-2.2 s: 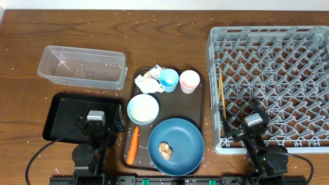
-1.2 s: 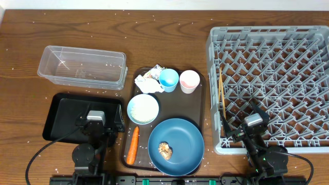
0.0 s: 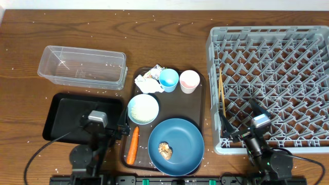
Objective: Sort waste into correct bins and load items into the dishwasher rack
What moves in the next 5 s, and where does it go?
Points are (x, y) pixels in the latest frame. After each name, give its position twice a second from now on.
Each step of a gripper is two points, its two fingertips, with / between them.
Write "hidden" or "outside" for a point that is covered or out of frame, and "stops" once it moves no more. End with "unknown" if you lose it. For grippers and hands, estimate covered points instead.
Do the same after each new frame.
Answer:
light blue cup: (169, 80) (169, 80) (169, 80) (169, 80) (169, 81) (169, 82) (169, 83) (168, 83) (178, 84) (185, 91) (188, 90)
left gripper: (96, 105)/(126, 108) (129, 90)/(129, 108) (150, 81)/(150, 89) (166, 76)/(162, 87) (165, 79)/(157, 80) (164, 81)/(159, 81) (164, 83)/(159, 82) (163, 84)/(158, 83) (172, 81)/(169, 84) (173, 84)/(171, 90) (175, 82)/(173, 91)
right gripper: (220, 113)/(251, 100) (224, 109)/(224, 98) (210, 99)/(204, 88) (225, 95)/(221, 83) (237, 99)/(235, 88) (237, 101)/(235, 90) (237, 102)/(235, 91) (236, 103)/(235, 92) (219, 97)/(226, 77) (203, 109)/(205, 81) (199, 107)/(202, 82)

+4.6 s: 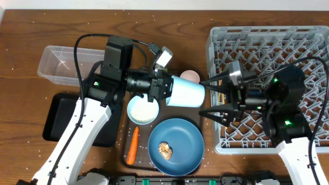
light blue cup: (186, 92) (189, 90) (203, 87) (264, 86) (295, 106) (291, 119) (291, 119) (291, 119) (291, 119) (291, 119) hidden
pink cup: (189, 82) (189, 82) (189, 82) (189, 82) (189, 82) (189, 82) (189, 82) (187, 85) (183, 84) (178, 78) (176, 76)
left gripper: (173, 85)/(171, 91) (176, 81)/(173, 91) (175, 77)/(173, 87) (166, 71)/(164, 75) (165, 71)/(163, 75) (167, 73)/(165, 80) (182, 79)/(174, 87) (184, 85)/(178, 87) (177, 83)/(174, 84) (169, 75)/(168, 78) (165, 72)/(165, 76)
right gripper: (199, 113)/(200, 83) (198, 105)/(202, 82) (208, 97)/(214, 80) (261, 92)/(271, 83) (294, 111)/(297, 100) (296, 115)/(288, 101) (282, 101)/(276, 86) (277, 100)/(269, 84) (257, 98)/(256, 81) (223, 96)/(235, 76) (196, 94)/(209, 69)

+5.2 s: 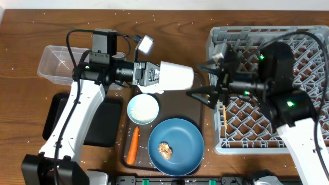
pink cup: (176, 76) (174, 74) (192, 71) (258, 74) (323, 103) (323, 118) (319, 117) stops
foil and yellow wrapper: hidden hidden (155, 73) (155, 73) (155, 73) (155, 73) hidden hidden hidden (154, 80) (154, 80)
crumpled white napkin: (149, 85) (149, 85) (149, 85) (149, 85) (149, 85) (149, 85) (149, 85) (149, 85) (150, 85) (167, 91) (167, 91)
left gripper: (164, 72)/(164, 76) (162, 71)/(162, 75) (168, 67)/(168, 70) (170, 64)/(169, 67) (170, 64)/(169, 67) (169, 65)/(169, 68) (167, 70)/(164, 73) (166, 80)/(149, 77) (164, 85)/(151, 78) (159, 77)/(149, 73) (158, 73)/(146, 71)
right gripper: (187, 93)/(197, 67) (180, 85)/(188, 66) (197, 82)/(206, 67) (257, 82)/(269, 71) (318, 105)/(327, 96) (325, 112)/(328, 105) outside (278, 91)/(276, 74) (278, 92)/(275, 76) stops

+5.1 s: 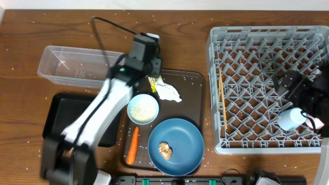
foil and yellow wrapper: (154, 80) (154, 80) (153, 77) (150, 71) hidden (106, 71) stops
left gripper: (157, 73)/(146, 70) (161, 79)/(150, 76) (157, 78)/(152, 76) (139, 69)/(134, 68) (110, 66)/(101, 65) (124, 74)/(109, 68) (156, 94)/(148, 79) (168, 97)/(166, 89) (133, 77)/(130, 72) (112, 66)/(108, 57) (128, 86)/(126, 72)
right gripper: (277, 93)/(273, 77) (276, 94)/(272, 78) (276, 95)/(271, 79) (274, 96)/(270, 80) (274, 96)/(270, 81) (274, 97)/(269, 81) (273, 98)/(269, 82) stops

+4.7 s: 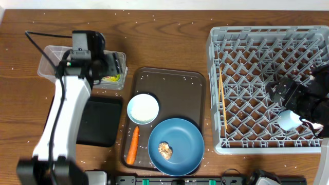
orange carrot: (133, 146) (133, 146) (133, 146) (133, 146) (133, 146) (134, 145) (134, 144) (108, 129) (93, 121) hidden (104, 108)
left gripper: (118, 71)/(115, 57) (137, 100)/(136, 86) (136, 121)/(126, 114) (136, 138)/(122, 136) (139, 144)/(126, 144) (139, 143)/(127, 144) (138, 143)/(129, 144) (112, 126)/(106, 132) (97, 114)/(90, 128) (122, 108)/(110, 112) (136, 105)/(123, 105)

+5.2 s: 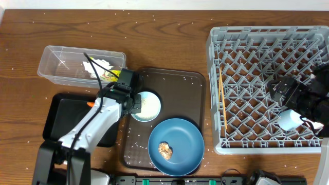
light blue bowl: (145, 106) (152, 106) (151, 106) (150, 105) (141, 101) (106, 105) (78, 113) hidden hidden hidden (71, 104)
white rice: (145, 107) (152, 107) (151, 107) (150, 106) (141, 102) (106, 107) (80, 116) (81, 122) (90, 122) (91, 120) (95, 119)
left gripper: (139, 105)/(126, 104) (144, 104)/(134, 103) (142, 104)/(135, 103) (141, 104)/(136, 104) (134, 99)/(128, 98) (102, 103)/(96, 103) (84, 104)/(79, 103) (82, 100)/(79, 97) (83, 99)/(80, 96) stops

